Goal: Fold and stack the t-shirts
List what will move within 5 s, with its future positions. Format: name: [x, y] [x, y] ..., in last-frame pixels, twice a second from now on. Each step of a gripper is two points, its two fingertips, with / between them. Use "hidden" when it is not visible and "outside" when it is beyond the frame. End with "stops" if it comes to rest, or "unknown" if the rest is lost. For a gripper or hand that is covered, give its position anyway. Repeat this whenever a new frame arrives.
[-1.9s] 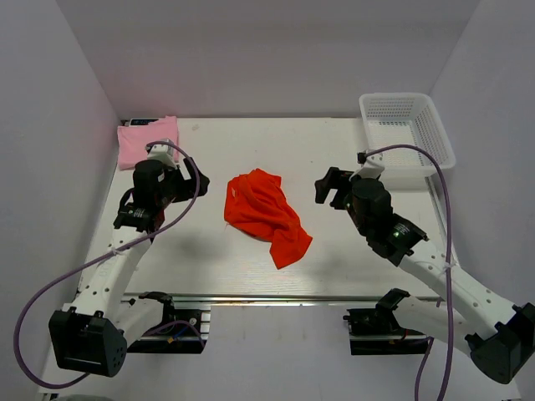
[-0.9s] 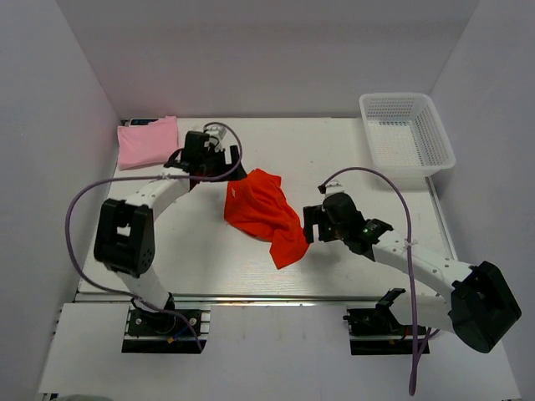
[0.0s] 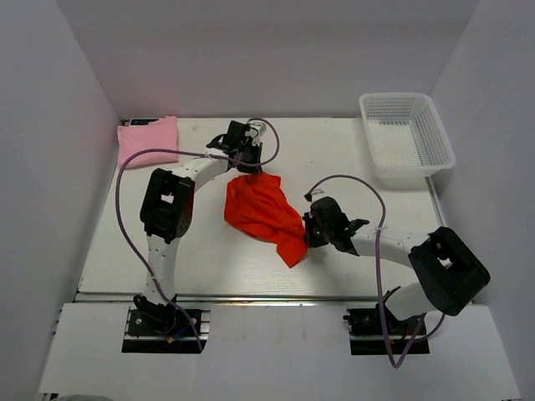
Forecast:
red t-shirt: [265, 214] [257, 199] [266, 177] [256, 181] [265, 212] [266, 213] [270, 218] [270, 219] [270, 219] [270, 218] [263, 208]
robot's left gripper: [261, 172]/[261, 172] [240, 148]/[240, 148] [193, 103]/[193, 103] [145, 91]/[145, 91] [126, 114]/[126, 114] [203, 98]/[203, 98] [210, 139]/[234, 135] [191, 158]/[218, 152] [218, 158]/[242, 157] [227, 149]/[249, 149] [192, 153]/[213, 146]
robot's right gripper: [305, 238]/[305, 238] [302, 205]/[302, 205] [324, 150]/[324, 150] [366, 138]/[366, 138] [393, 149]/[393, 149] [332, 107]/[332, 107] [320, 139]/[344, 133] [318, 154]/[345, 152] [313, 195]/[337, 196] [307, 194]/[330, 196] [311, 168]/[332, 174]

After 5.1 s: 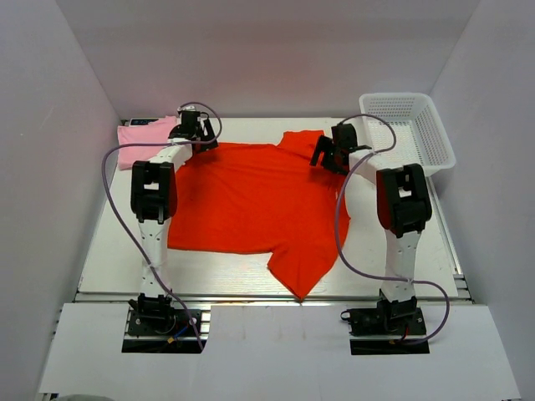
red t-shirt: [262, 206] [261, 198] [261, 198] [261, 198] [261, 198] [261, 198] [263, 204] [264, 203] [263, 195] [261, 188] [260, 185]
robot's left gripper: [191, 153]/[212, 146] [202, 152]/[222, 145] [177, 161]/[202, 152] [161, 258]/[183, 240] [163, 256]/[178, 241] [172, 245]/[172, 245] [172, 251]/[172, 251] [172, 237]/[172, 237] [172, 209]/[172, 209] [172, 192]/[172, 192] [166, 185]/[183, 167]
robot's right gripper: [313, 164]/[333, 171] [314, 147]/[334, 153] [304, 149]/[326, 149] [298, 237]/[320, 231] [291, 276]/[308, 260] [301, 273]/[306, 270] [305, 285]/[305, 285] [312, 271]/[312, 271] [309, 223]/[309, 223] [312, 190]/[312, 190] [306, 170]/[317, 165]

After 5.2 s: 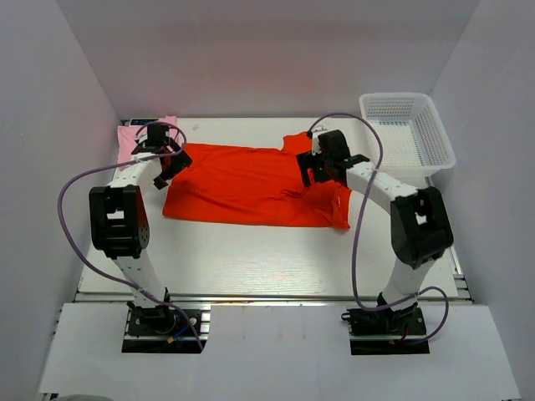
red t-shirt: [260, 183] [260, 183] [260, 183] [260, 183] [261, 182] [262, 186] [262, 212] [263, 217] stops
robot's left gripper: [167, 183]/[186, 167] [182, 193]/[203, 181] [185, 196]/[206, 184] [183, 197]/[204, 186] [186, 200]/[207, 189] [186, 201]/[206, 190] [181, 241]/[202, 226] [167, 207]/[189, 192] [168, 186]/[184, 176] [177, 182]/[177, 182] [177, 182]/[177, 182]
robot's right gripper: [304, 179]/[325, 172] [286, 200]/[305, 196] [271, 180]/[288, 178] [281, 169]/[300, 167] [310, 217]/[332, 218] [322, 206]/[343, 210] [326, 237]/[346, 244] [323, 199]/[345, 204] [314, 144]/[336, 145] [310, 148]/[331, 149] [308, 155]/[320, 155]

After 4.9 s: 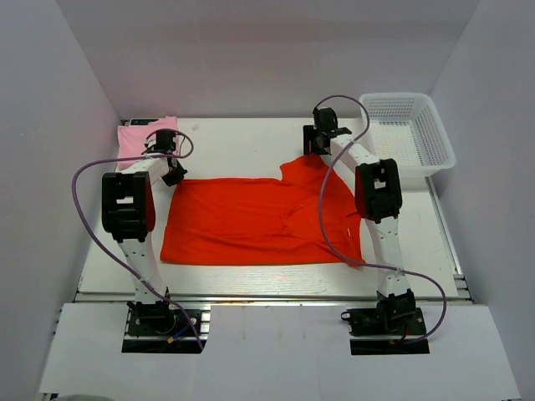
red t-shirt: [263, 217] [263, 217] [262, 216] [261, 216] [261, 222] [261, 226] [261, 226] [261, 226] [260, 226] [257, 229] [253, 218]
robot's left gripper: [177, 182]/[177, 182] [177, 182]/[177, 182] [173, 172]/[173, 172] [171, 187]/[171, 187] [168, 203]/[168, 203] [152, 227]/[173, 212] [158, 215]/[180, 199] [178, 215]/[199, 203] [174, 223]/[196, 211] [169, 231]/[191, 217] [180, 250]/[201, 236]
robot's right gripper: [308, 154]/[324, 153] [311, 156]/[311, 156] [310, 130]/[310, 130] [321, 167]/[321, 167] [334, 191]/[334, 191] [333, 230]/[342, 230] [311, 215]/[331, 213] [294, 221]/[312, 218] [287, 243]/[298, 235] [294, 230]/[313, 228] [290, 189]/[309, 195]

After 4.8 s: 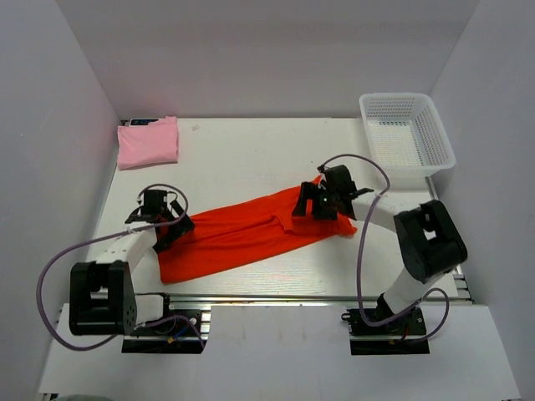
red t-shirt: [255, 231] [251, 204] [261, 208] [263, 213] [263, 213] [277, 195] stops
robot's left gripper: [171, 245]/[192, 230] [199, 253]/[220, 242] [232, 270]/[250, 267] [252, 257]/[272, 264] [220, 224]/[248, 226] [217, 230]/[244, 231] [223, 237]/[249, 240] [219, 251]/[244, 253] [233, 250]/[246, 252] [244, 260]/[244, 260] [249, 257]/[249, 257]
robot's right gripper: [294, 214]/[314, 217] [277, 158]/[294, 162] [270, 152]/[286, 154] [277, 151]/[297, 149] [261, 189]/[283, 185] [271, 169]/[292, 168] [273, 180]/[292, 173] [289, 260]/[306, 258] [287, 262]/[300, 262] [294, 268]/[294, 268] [294, 263]/[294, 263]

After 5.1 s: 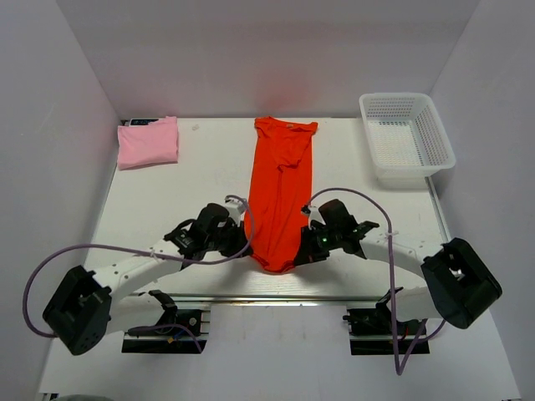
red t-shirt: [280, 194] [281, 179] [281, 172] [281, 167] [283, 166] [283, 166] [283, 166] [283, 169] [277, 193] [272, 208] [269, 207]
robot's left gripper: [253, 251]/[253, 251] [259, 211]/[259, 211] [254, 177]/[254, 177] [254, 162]/[254, 162] [246, 146]/[265, 142] [235, 169]/[255, 167] [244, 196]/[256, 196] [254, 202]/[254, 202] [252, 223]/[252, 223] [249, 216]/[249, 216] [237, 185]/[237, 185]
robot's right gripper: [294, 263]/[294, 263] [294, 219]/[294, 219] [305, 184]/[305, 184] [310, 167]/[310, 167] [297, 148]/[314, 152] [304, 175]/[323, 178] [304, 202]/[317, 206] [304, 209]/[304, 209] [311, 216]/[311, 216] [308, 216]/[308, 216] [302, 188]/[302, 188]

